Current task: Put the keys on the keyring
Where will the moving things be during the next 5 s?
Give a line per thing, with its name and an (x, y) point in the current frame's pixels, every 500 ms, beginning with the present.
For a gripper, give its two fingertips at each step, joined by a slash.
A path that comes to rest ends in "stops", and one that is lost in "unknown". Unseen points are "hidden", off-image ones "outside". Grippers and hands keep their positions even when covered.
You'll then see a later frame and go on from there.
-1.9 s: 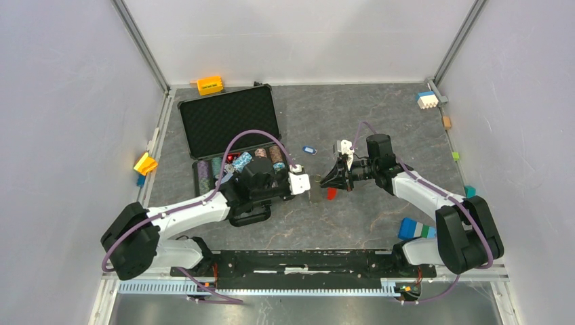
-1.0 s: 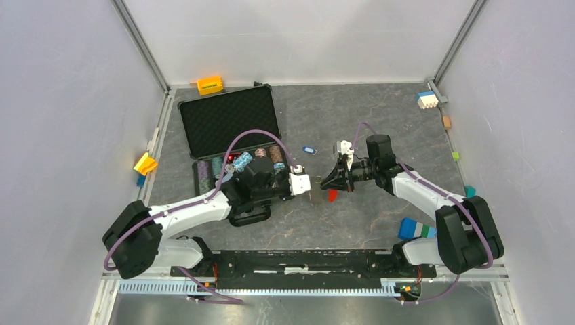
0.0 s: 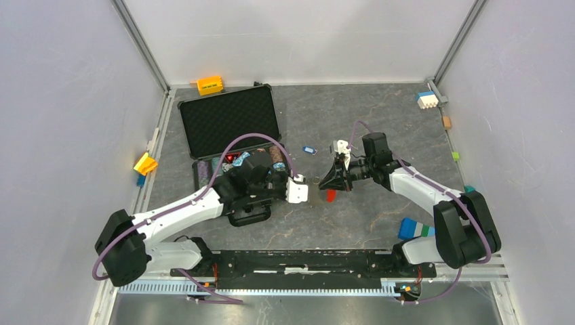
metal keyring holder with red handle: (321, 192) (314, 197) (310, 202) (308, 212) (308, 217) (309, 218) (309, 218) (309, 218) (311, 216) (310, 198) (309, 198)
robot's left gripper: (305, 185)/(305, 185) (307, 185)/(307, 185) (310, 184)/(310, 184) (305, 187)/(305, 187) (284, 200)/(284, 210) (286, 213)/(284, 222) (288, 210)/(286, 216) (287, 213)/(287, 216) (291, 206)/(291, 206) (314, 178)/(314, 178) (314, 184)/(314, 184)
robot's right gripper: (319, 186)/(319, 185) (322, 185)/(321, 170) (317, 185)/(316, 174) (315, 191)/(314, 183) (312, 206)/(311, 197) (317, 201)/(316, 192) (320, 202)/(319, 193) (320, 202)/(320, 193) (322, 198)/(321, 189) (318, 185)/(317, 177) (317, 185)/(317, 179)

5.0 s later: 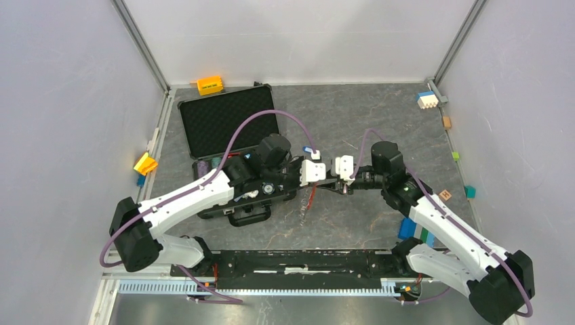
metal keyring holder with red handle: (309, 198) (309, 199) (308, 199) (308, 198) (316, 200) (325, 215) stops
robot's left gripper: (314, 185)/(314, 185) (315, 184)/(315, 184) (314, 185)/(314, 185) (314, 185)/(314, 185) (315, 185)/(316, 189) (311, 189)/(311, 194) (297, 201)/(295, 214) (290, 195)/(289, 208) stops
robot's right gripper: (316, 185)/(316, 179) (316, 185)/(316, 181) (315, 184)/(315, 183) (315, 182)/(315, 182) (316, 182)/(316, 182) (318, 182)/(318, 182) (340, 216)/(338, 199) (345, 235)/(341, 224) (346, 229)/(344, 222) (347, 231)/(345, 224) (345, 225)/(345, 225)

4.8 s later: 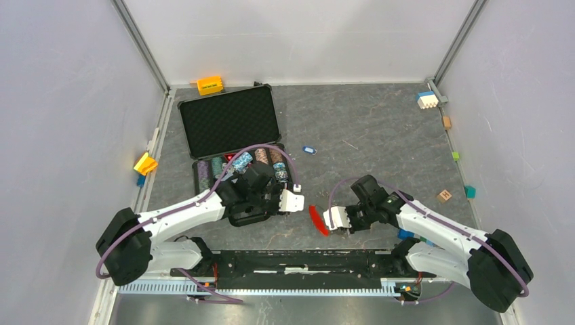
metal keyring holder with red handle: (329, 217) (328, 214) (328, 215) (318, 215) (320, 219) (321, 222) (318, 220) (318, 209) (314, 203) stops
robot's left gripper: (288, 196)/(287, 209) (296, 190)/(294, 204) (308, 176)/(305, 192) (321, 194)/(313, 211) (324, 209)/(317, 220) (326, 209)/(317, 222) (324, 214)/(323, 216) (317, 185)/(311, 201) (316, 183)/(315, 188) (314, 188)/(313, 194) (316, 191)/(314, 196)
robot's right gripper: (345, 226)/(345, 225) (335, 207)/(335, 207) (328, 206)/(328, 206) (321, 205)/(321, 205) (321, 207)/(321, 207) (322, 210)/(322, 210) (323, 209)/(323, 209) (319, 196)/(319, 196) (315, 190)/(315, 190) stops

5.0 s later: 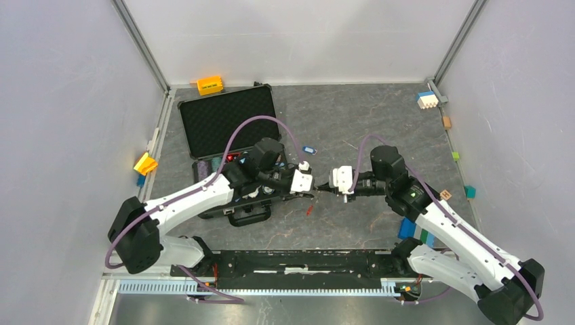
robot's left gripper: (316, 191)/(314, 196) (315, 186)/(314, 191) (315, 186)/(315, 186) (308, 186)/(308, 186) (308, 188)/(308, 188) (310, 190)/(310, 190) (310, 186)/(310, 191) (308, 176)/(308, 187) (313, 183)/(313, 183) stops

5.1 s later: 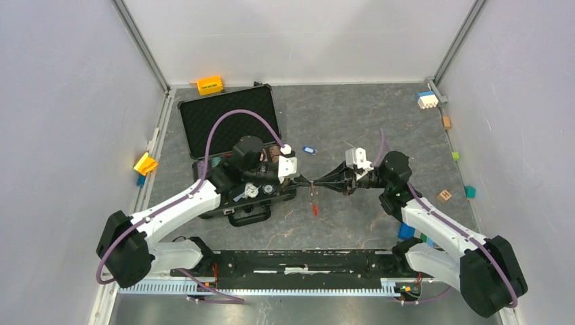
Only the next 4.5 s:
robot's left gripper: (311, 184)/(311, 184) (306, 183)/(306, 183) (302, 191)/(302, 191) (303, 192)/(303, 192) (305, 190)/(305, 191) (304, 169)/(305, 181) (309, 176)/(309, 181) (310, 179)/(310, 182) stops

